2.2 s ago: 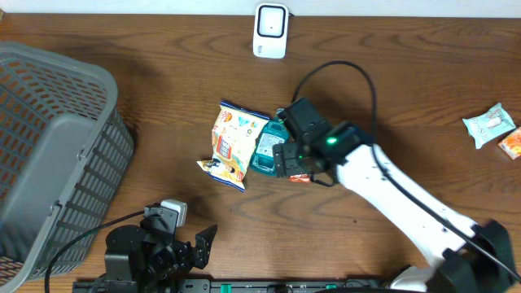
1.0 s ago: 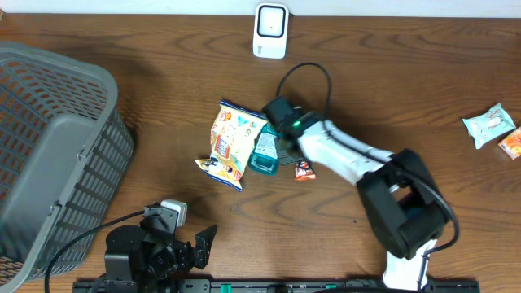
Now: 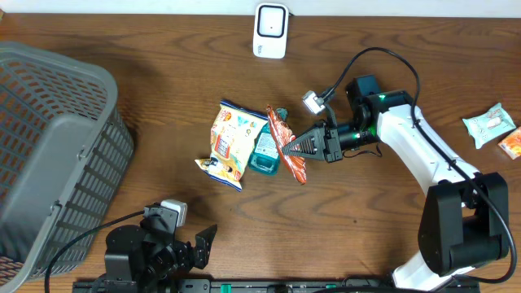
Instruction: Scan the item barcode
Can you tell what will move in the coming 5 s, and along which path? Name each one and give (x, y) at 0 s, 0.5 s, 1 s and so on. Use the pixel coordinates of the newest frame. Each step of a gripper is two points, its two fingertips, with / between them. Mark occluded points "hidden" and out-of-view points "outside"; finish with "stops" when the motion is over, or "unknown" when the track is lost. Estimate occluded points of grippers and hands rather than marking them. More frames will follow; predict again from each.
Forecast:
red candy bar: (287, 145) (283, 144) (274, 142) (264, 133) (265, 137) (274, 139) (286, 140) (293, 148) (296, 161) stops
robot's right gripper: (284, 150)/(284, 150) (280, 150)/(280, 150) (272, 149)/(272, 149) (261, 140)/(261, 140) (261, 138)/(261, 138) (261, 137)/(261, 137) (273, 149)/(273, 149) (282, 154)/(282, 154) (275, 173)/(305, 155) (303, 144)/(304, 144) (301, 147)/(301, 147)

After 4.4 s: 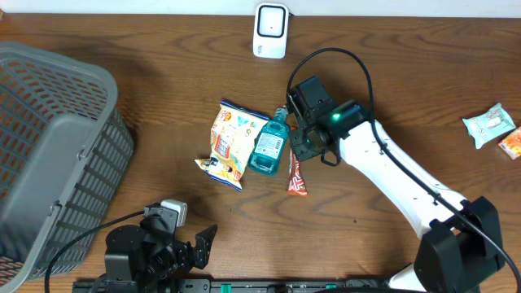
robot's right gripper: (296, 146)/(311, 140) (302, 150)/(302, 150) (298, 154)/(298, 154) (304, 155)/(304, 155) (297, 171)/(297, 171) (295, 173)/(295, 173) (291, 165)/(291, 165) (301, 166)/(301, 166) (289, 175)/(290, 175) (326, 202)/(326, 202) (302, 178)/(325, 167)

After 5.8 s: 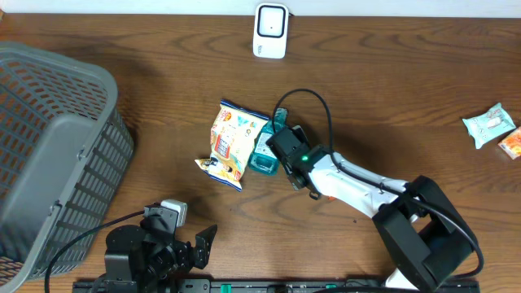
red candy bar: (313, 171) (307, 180) (294, 191) (276, 203) (258, 214) (254, 216) (276, 208) (313, 182) (327, 169) (336, 170) (339, 171)
robot's right gripper: (304, 169)/(318, 162) (316, 176)/(316, 176) (277, 186)/(277, 186) (269, 179)/(268, 175) (234, 200)/(264, 192) (234, 210)/(251, 205) (274, 240)/(275, 240) (329, 183)/(333, 182) (310, 185)/(310, 185) (357, 199)/(357, 199) (337, 172)/(351, 168)

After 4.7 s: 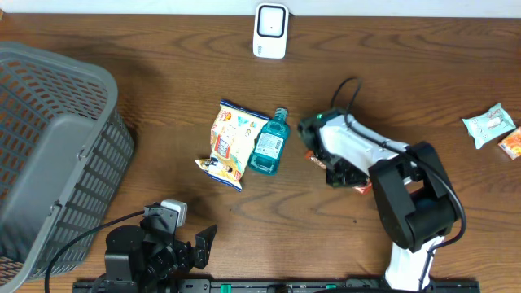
red candy bar: (339, 171) (339, 171) (340, 172) (340, 173) (352, 173) (329, 182) (287, 195) (287, 195) (288, 198) (287, 207) (274, 203)
yellow and white snack bag: (231, 144) (231, 144) (231, 144) (231, 144) (231, 144) (231, 144) (231, 144) (231, 144) (231, 144) (229, 143) (222, 138)
robot's right gripper: (364, 182)/(364, 182) (321, 168)/(338, 160) (324, 168)/(344, 158) (327, 171)/(349, 160) (363, 171)/(363, 171) (300, 189)/(300, 189) (285, 183)/(288, 180) (266, 194)/(278, 189) (271, 190)/(298, 184) (279, 209)/(279, 209) (270, 196)/(270, 196)

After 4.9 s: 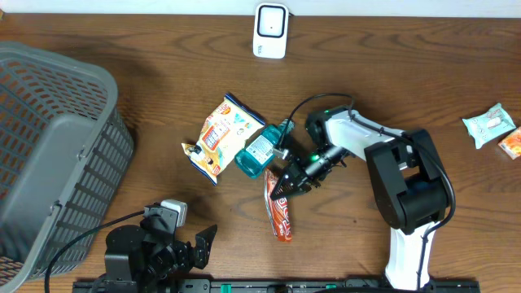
red candy bar: (278, 206) (265, 190) (252, 150) (236, 105) (219, 74) (203, 67) (202, 77) (206, 92) (210, 104) (211, 109) (218, 111)
robot's right gripper: (272, 198)/(272, 198) (261, 183)/(261, 183) (249, 142)/(249, 142) (229, 99)/(229, 99) (212, 68)/(212, 68) (199, 64)/(199, 64) (203, 87)/(203, 87) (202, 95)/(202, 95) (206, 92)/(206, 92) (208, 96)/(208, 96) (213, 94)/(213, 94)

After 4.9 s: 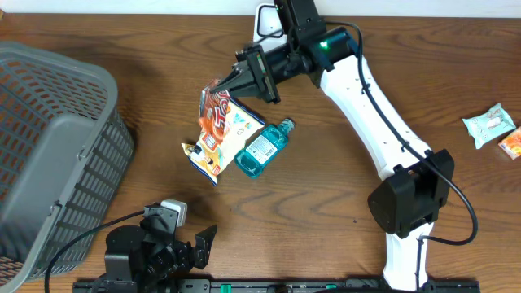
red candy bar: (214, 112) (236, 107) (258, 101) (278, 82) (276, 47) (291, 24) (285, 13) (392, 39) (497, 138) (501, 151) (503, 159)
robot's right gripper: (213, 94)/(213, 94) (211, 91)/(211, 91) (263, 102)/(263, 102) (290, 62)/(290, 62) (286, 22)/(286, 22) (304, 15)/(304, 15) (299, 2)/(299, 2) (422, 20)/(422, 20) outside (510, 110)/outside (342, 85)/(370, 114)

